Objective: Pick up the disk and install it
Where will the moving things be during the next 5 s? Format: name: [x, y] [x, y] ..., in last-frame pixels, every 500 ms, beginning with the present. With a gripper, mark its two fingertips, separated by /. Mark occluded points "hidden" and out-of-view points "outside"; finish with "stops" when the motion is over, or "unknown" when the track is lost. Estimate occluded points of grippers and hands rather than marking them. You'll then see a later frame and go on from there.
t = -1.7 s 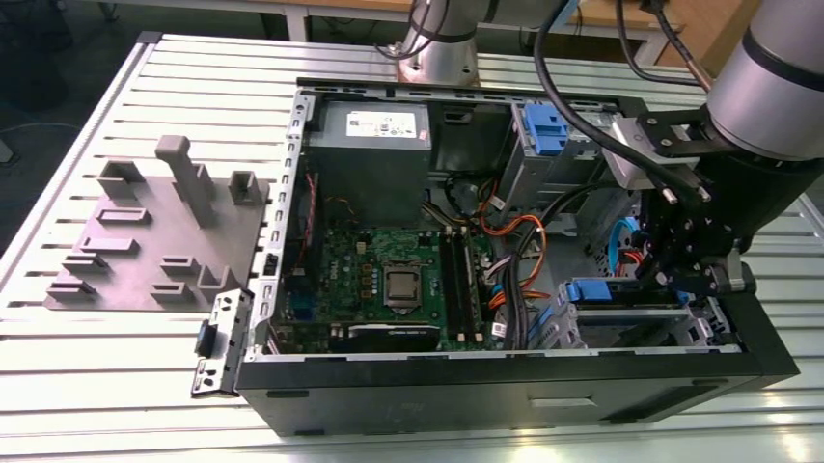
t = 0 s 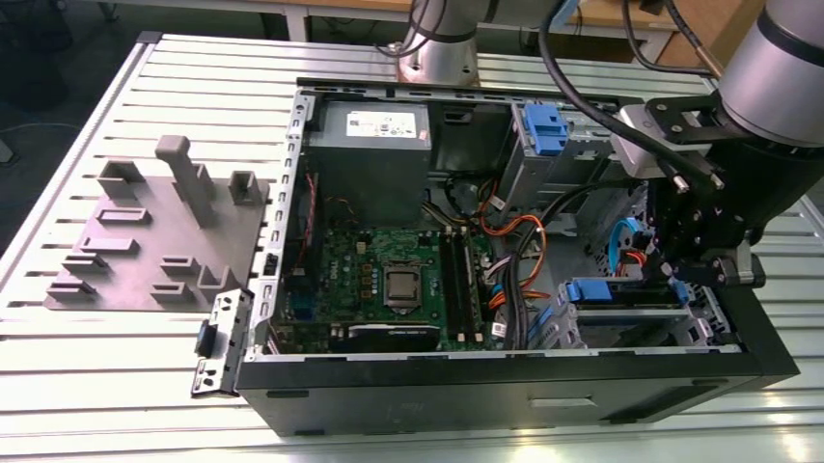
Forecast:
gripper: [657, 274]/[658, 274] [657, 274]/[658, 274] [657, 274]/[658, 274] [657, 274]/[658, 274] [653, 273]/[653, 274] [657, 267]/[658, 268] [657, 264]/[657, 264] [654, 261]/[655, 261] [654, 253]/[654, 253] [653, 245]/[653, 245] [653, 236]/[653, 236]

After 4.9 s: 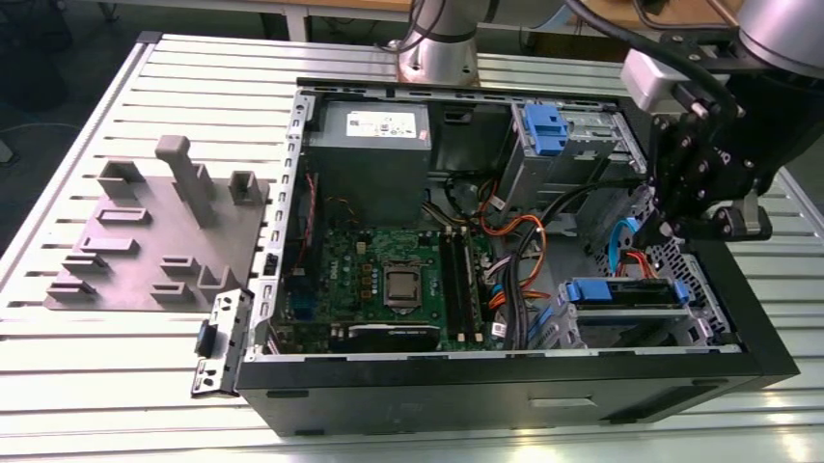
gripper: [653, 237]/[654, 238] [653, 231]/[653, 231] [651, 230]/[651, 230] [650, 229]/[650, 230] [650, 230]/[650, 230] [646, 223]/[652, 236] [641, 220]/[649, 236] [636, 221]/[646, 240] [633, 226]/[642, 245] [632, 232]/[639, 247] [635, 239]/[638, 244]

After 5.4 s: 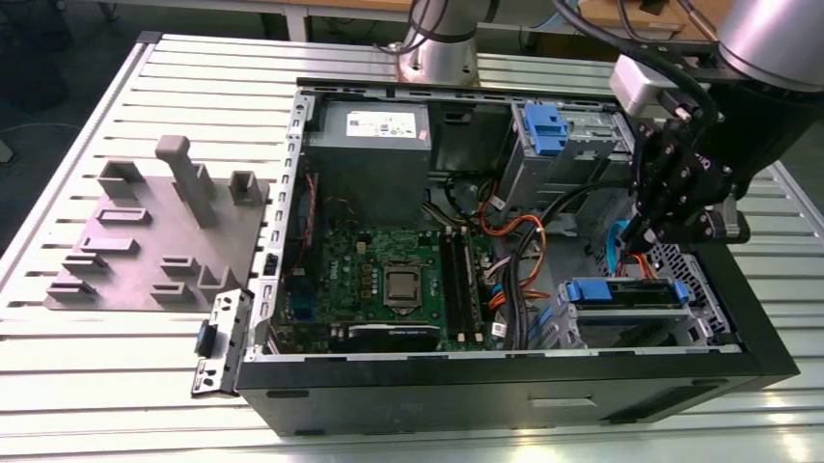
gripper: [636, 241]/[638, 246] [637, 247]/[640, 252] [635, 250]/[638, 256] [634, 256]/[636, 262] [634, 265]/[637, 271] [634, 270]/[637, 275] stops

